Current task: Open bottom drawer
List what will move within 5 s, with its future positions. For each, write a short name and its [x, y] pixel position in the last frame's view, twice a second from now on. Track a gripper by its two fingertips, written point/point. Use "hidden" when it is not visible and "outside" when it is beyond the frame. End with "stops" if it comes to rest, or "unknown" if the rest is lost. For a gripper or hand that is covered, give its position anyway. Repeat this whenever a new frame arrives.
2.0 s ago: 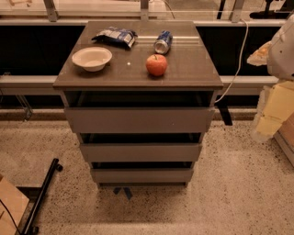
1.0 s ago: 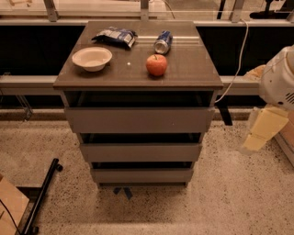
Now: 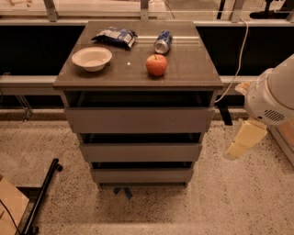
robot gripper: [228, 157]/[236, 89] [207, 169]/[219, 103] [193, 176]/[207, 115] [187, 180]/[201, 122] [181, 185]/[194, 129] [181, 189]/[196, 136] [181, 190]/[197, 139] [176, 190]/[195, 145] [174, 190]/[192, 150] [174, 190]/[188, 155] [174, 190]/[187, 156]

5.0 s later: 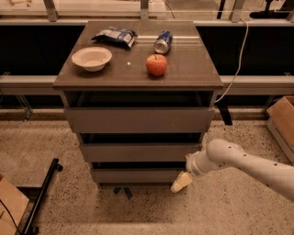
robot gripper: [174, 190]/[187, 156] [175, 196]/[187, 164] [174, 200]/[186, 172] [172, 200]/[183, 174] [170, 198]/[181, 172] [169, 195]/[178, 169] [167, 190]/[176, 164] [165, 191]/[174, 164] [163, 191]/[172, 165] [161, 190]/[170, 165] [159, 188]/[168, 165]

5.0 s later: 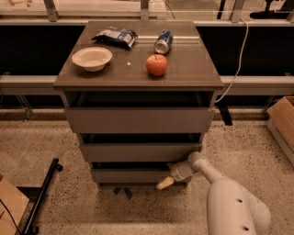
gray bottom drawer: [142, 173] [141, 174] [141, 176] [141, 177] [141, 177] [141, 177] [142, 179] [142, 180] [142, 182] [142, 184] [142, 187]
robot gripper: [159, 188]/[168, 165] [160, 187]/[166, 168] [161, 185]/[165, 172] [162, 184]/[163, 174] [161, 184]/[163, 174] [161, 187]/[165, 174] [161, 199]/[170, 177] [163, 205]/[172, 181] [166, 211]/[176, 186] [170, 216]/[180, 191] [175, 221]/[185, 197]

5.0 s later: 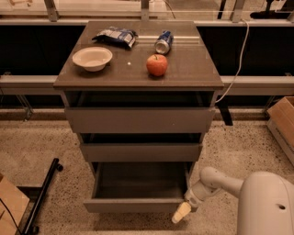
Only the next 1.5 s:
robot gripper: [175, 221]/[185, 197] [178, 219]/[186, 201] [177, 218]/[184, 196] [172, 218]/[181, 188]

